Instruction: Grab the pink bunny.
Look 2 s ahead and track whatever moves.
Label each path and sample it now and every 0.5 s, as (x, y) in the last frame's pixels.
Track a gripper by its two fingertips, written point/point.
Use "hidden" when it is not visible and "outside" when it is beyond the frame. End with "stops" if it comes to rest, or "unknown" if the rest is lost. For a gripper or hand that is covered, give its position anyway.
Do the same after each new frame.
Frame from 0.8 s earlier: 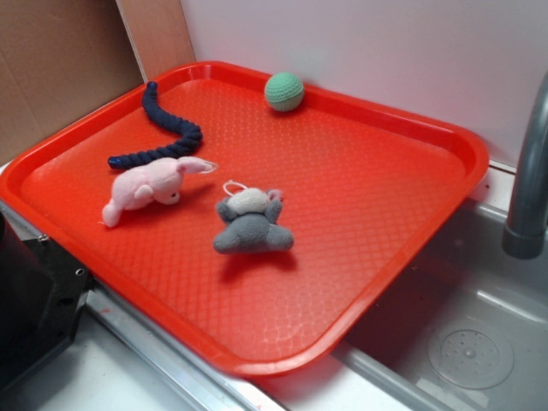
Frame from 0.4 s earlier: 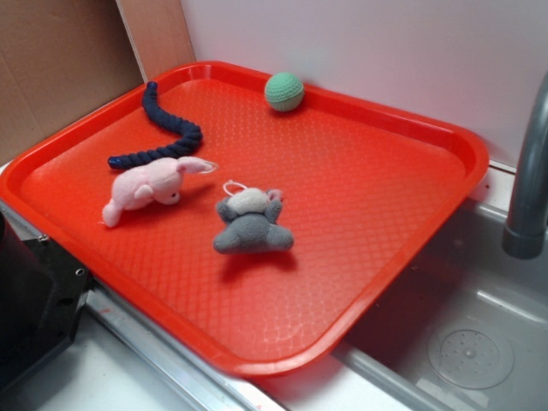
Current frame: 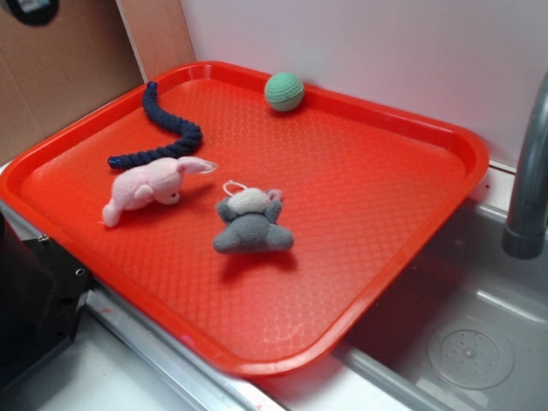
robot's right gripper: outside/(48, 15) (69, 66)/(85, 95) (122, 138)/(140, 172) (148, 184)/(165, 220) (144, 186)/(157, 212)

